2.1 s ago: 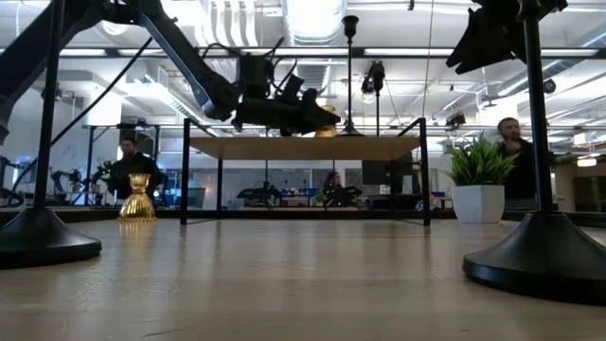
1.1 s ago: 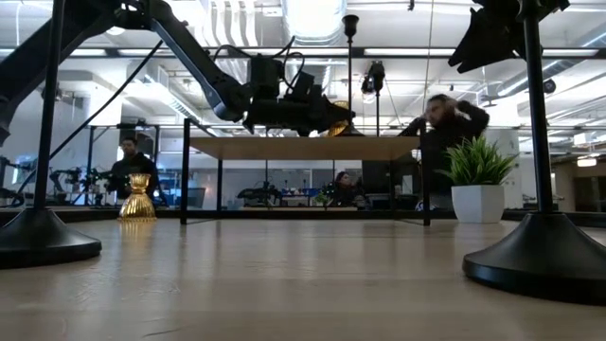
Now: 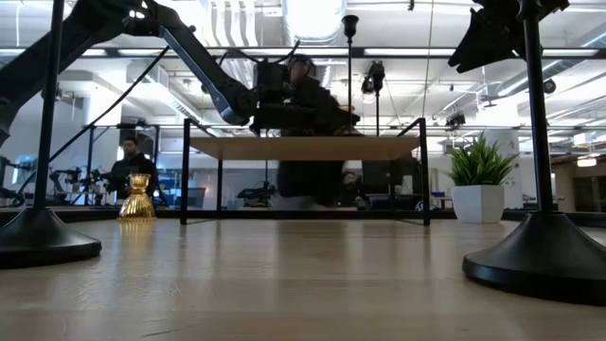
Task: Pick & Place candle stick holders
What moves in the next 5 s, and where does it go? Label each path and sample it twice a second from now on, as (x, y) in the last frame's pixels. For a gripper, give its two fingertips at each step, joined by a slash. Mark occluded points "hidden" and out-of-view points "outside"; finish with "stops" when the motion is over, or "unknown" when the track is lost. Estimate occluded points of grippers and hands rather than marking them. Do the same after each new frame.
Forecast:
robot's left gripper: (354, 124)/(357, 120) (353, 126)/(357, 120) (353, 127)/(357, 121) (352, 131)/(359, 122) (349, 128)/(356, 118) (342, 123)/(349, 113) (329, 125)/(335, 113) (308, 117)/(313, 104) (273, 71)/(278, 58) (207, 38)/(216, 27) (137, 58)/(156, 51)

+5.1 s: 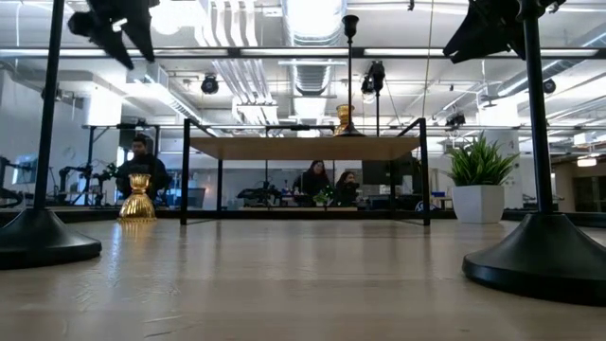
gold ribbed candle holder: (138, 197) (138, 197) (138, 197) (138, 197) (138, 197) (138, 197) (138, 197) (139, 193) (141, 186) (171, 143) (209, 91)
robot's left gripper: (132, 68)/(153, 62) (110, 123)/(142, 120) (111, 161)/(143, 159) (115, 187)/(147, 183) (125, 191)/(154, 186) (126, 187)/(154, 184) (133, 189)/(161, 188) (143, 189)/(160, 190) (147, 180)/(160, 180) (144, 130)/(156, 130) (195, 35)/(203, 29)

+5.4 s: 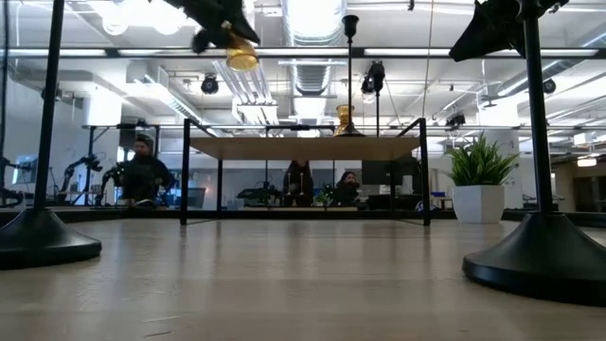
gold ribbed candle holder: (239, 49) (274, 84) (295, 111) (297, 117) (298, 118) (301, 118) (305, 118) stops
robot's left gripper: (254, 46)/(260, 40) (294, 82)/(300, 77) (307, 109)/(313, 105) (314, 117)/(320, 112) (311, 117)/(316, 113) (315, 116)/(321, 111) (319, 117)/(325, 113) stops

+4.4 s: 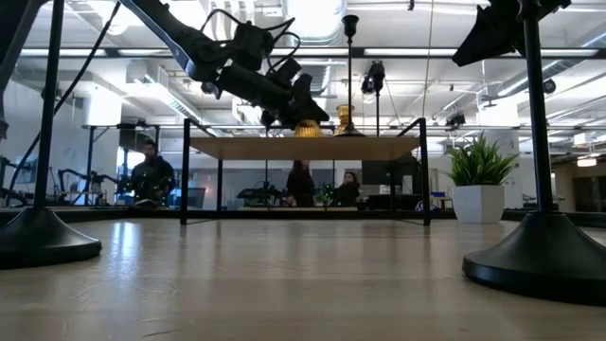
robot's left gripper: (318, 120)/(327, 115) (320, 117)/(328, 111) (321, 115)/(329, 109) (322, 111)/(330, 105) (322, 107)/(330, 100) (319, 72)/(327, 64) (266, 51)/(270, 43) (200, 25)/(204, 10) (166, 5)/outside (124, 43)/(112, 16) (173, 107)/(172, 86)
robot's right gripper: (453, 62)/(456, 65) (453, 62)/(457, 65) (453, 62)/(457, 65) (453, 62)/(457, 65) (453, 62)/(457, 65) (453, 62)/(457, 65) (453, 61)/(457, 65) (453, 61)/(456, 64) (453, 61)/(455, 64) (439, 34)/(440, 38) outside

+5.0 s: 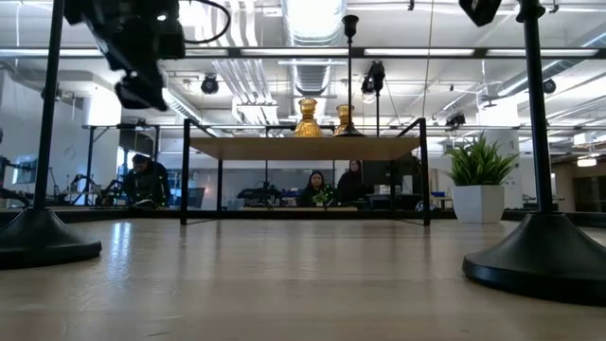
robot's left gripper: (166, 107)/(164, 86) (228, 90)/(231, 72) (238, 75)/(242, 56) (238, 74)/(242, 56) (238, 75)/(242, 57) (203, 68)/(202, 47) (140, 60)/(137, 42) (75, 81)/(67, 63) outside (22, 86)/outside (73, 36)/(55, 0)
robot's right gripper: outside outside outside outside outside outside (586, 67)/(586, 68) (591, 69)/(591, 69) (592, 78)/(592, 78) (594, 96)/(593, 96) (596, 103)/(596, 103)

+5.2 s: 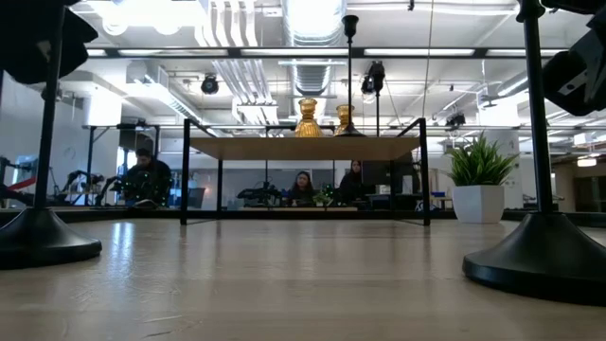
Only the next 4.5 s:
tall black candlestick holder: (46, 134) (68, 121) (217, 34) (231, 33) (240, 52) (246, 72) (245, 83) (244, 88) (242, 89) (239, 89)
robot's left gripper: (84, 28)/outside (114, 27)/(113, 24) outside outside (245, 28)/(245, 27) (252, 62)/(253, 61) (246, 71)/(247, 71) (252, 75)/(253, 75) (250, 82)/(251, 82) (245, 83)/(247, 81)
robot's right gripper: (598, 105)/(598, 105) (600, 115)/(600, 115) (544, 132)/(544, 132) (475, 141)/(475, 141) (461, 140)/(461, 140) stops

